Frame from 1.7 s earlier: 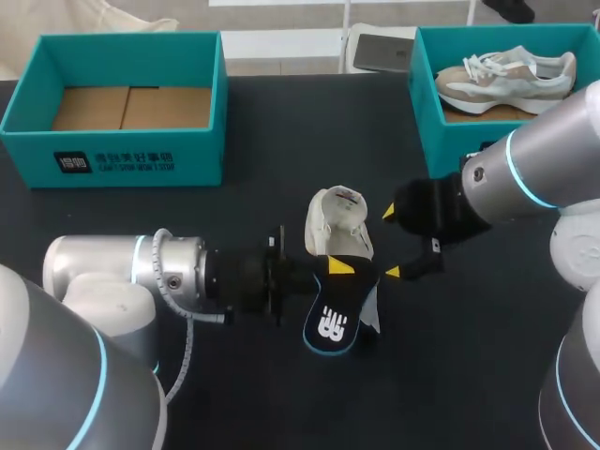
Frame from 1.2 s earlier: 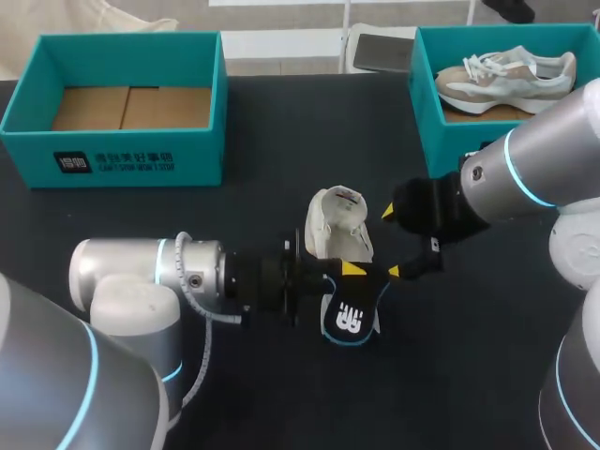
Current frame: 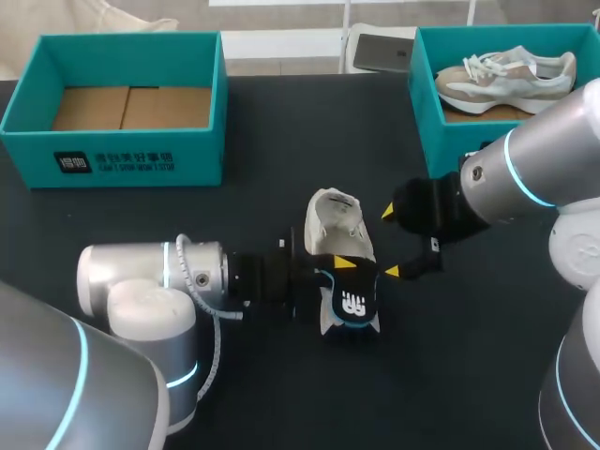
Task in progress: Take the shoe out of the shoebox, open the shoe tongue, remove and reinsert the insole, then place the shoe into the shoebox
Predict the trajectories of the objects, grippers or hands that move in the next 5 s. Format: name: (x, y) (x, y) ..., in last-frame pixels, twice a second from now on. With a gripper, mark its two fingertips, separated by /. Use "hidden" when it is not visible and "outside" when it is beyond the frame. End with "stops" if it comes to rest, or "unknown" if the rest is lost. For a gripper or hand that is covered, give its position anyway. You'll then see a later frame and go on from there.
black insole: (352, 284) (351, 278) (350, 272) (350, 265) (350, 258) (349, 258) (348, 256) stops
robot's left gripper: (354, 271)/(354, 274) (357, 257)/(358, 277) (353, 276)/(353, 280) (347, 270)/(347, 274) (351, 258)/(350, 270) (346, 280)/(346, 283) (343, 271)/(343, 273) (344, 265)/(344, 278) (346, 283)/(345, 286) (340, 271)/(340, 273) (345, 264)/(344, 277)

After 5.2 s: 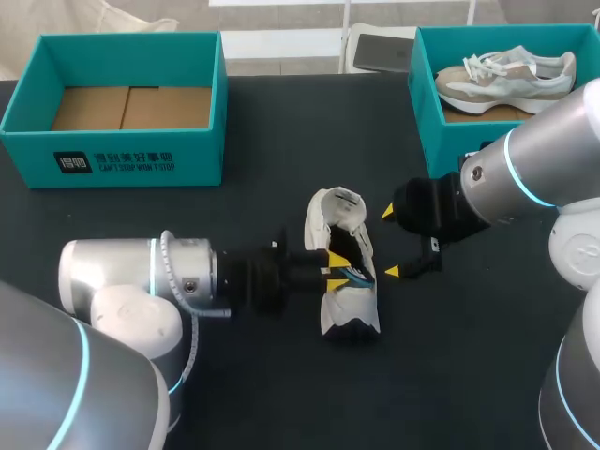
robot's left gripper: (348, 269)/(347, 280) (345, 282)/(345, 283) (346, 259)/(344, 285) (339, 232)/(334, 267) (350, 207)/(330, 251) (355, 201)/(315, 243) (359, 205)/(309, 234) (353, 208)/(311, 223) (337, 237)/(334, 237) (339, 248)/(338, 247) (347, 260)/(346, 260)
robot's right gripper: (391, 274)/(387, 226) (391, 274)/(387, 226) (391, 274)/(387, 226) (391, 274)/(387, 226) (394, 276)/(392, 229) (435, 267)/(432, 220) (479, 230)/(471, 182) (494, 207)/(483, 159) stops

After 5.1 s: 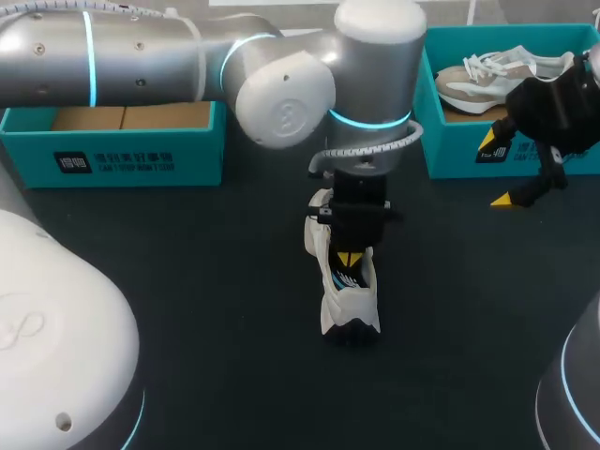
robot's left gripper: (348, 264)/(347, 264) (348, 281)/(347, 281) (345, 275)/(345, 275) (333, 284)/(332, 284) (341, 293)/(341, 293) (346, 298)/(345, 298) (357, 285)/(356, 285) (342, 291)/(341, 291) (348, 298)/(347, 298) (358, 294)/(358, 295) (355, 282)/(354, 283)

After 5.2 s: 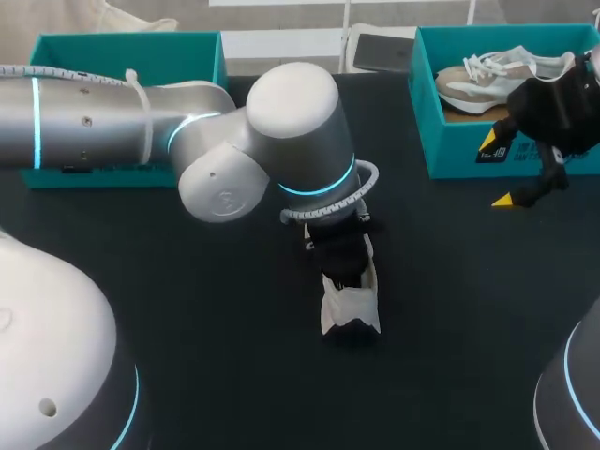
robot's left gripper: (350, 270)/(349, 271) (345, 263)/(340, 264) (363, 262)/(322, 269) (371, 255)/(321, 261) (374, 230)/(322, 234) (364, 200)/(317, 204) (360, 201)/(336, 203) (359, 216)/(337, 218) (353, 216)/(329, 218) (347, 221)/(328, 222) (342, 233)/(330, 234)

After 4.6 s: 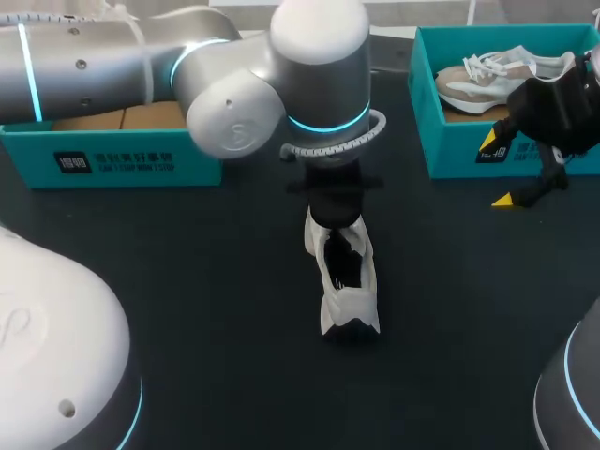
robot's left gripper: (347, 222)/(328, 223) (341, 237)/(330, 237) (342, 236)/(331, 236) (342, 249)/(334, 251) (351, 232)/(307, 249) (335, 243)/(297, 279) (318, 245)/(304, 294) (335, 270)/(350, 317) (350, 286)/(365, 334) (350, 295)/(359, 340) (347, 313)/(352, 336)

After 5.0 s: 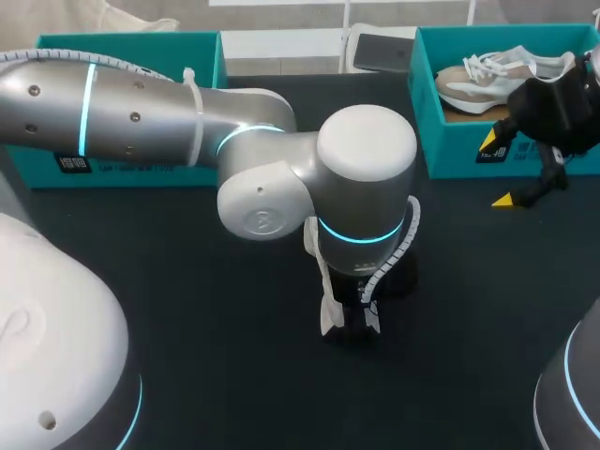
white sneaker with black heel: (343, 263) (331, 250) (318, 204) (305, 150) (268, 117) (222, 83) (139, 49) (75, 33) (64, 30) (42, 21) (18, 13)
robot's left gripper: (347, 313)/(352, 336) (343, 320)/(344, 328) (327, 270)/(327, 277) (308, 206)/(307, 211) (293, 188)/(291, 193) (193, 127)/(188, 130) (103, 79)/(97, 82) (29, 68)/(22, 70) (30, 66)/(24, 68) (2, 53)/outside outside

